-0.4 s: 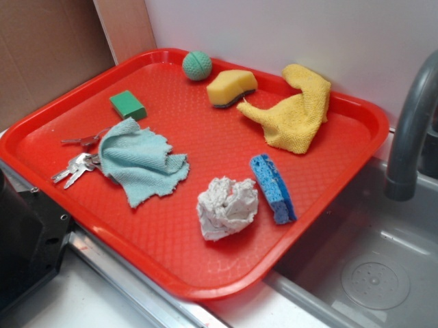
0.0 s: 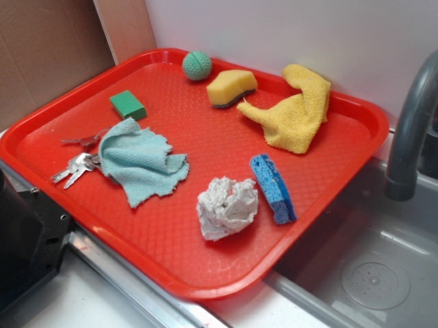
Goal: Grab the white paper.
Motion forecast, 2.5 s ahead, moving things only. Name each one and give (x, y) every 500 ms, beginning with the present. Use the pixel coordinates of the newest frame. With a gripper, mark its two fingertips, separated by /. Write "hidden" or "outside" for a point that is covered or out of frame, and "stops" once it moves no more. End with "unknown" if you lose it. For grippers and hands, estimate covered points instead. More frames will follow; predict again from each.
crumpled white paper: (227, 208) (227, 208) (227, 208) (219, 198) (205, 182) (111, 71)
robot's right gripper: outside (133, 77)/(141, 106) (193, 156)/(185, 199) (232, 201)/(227, 248) (191, 196)/(190, 218) (93, 101)/(99, 108)

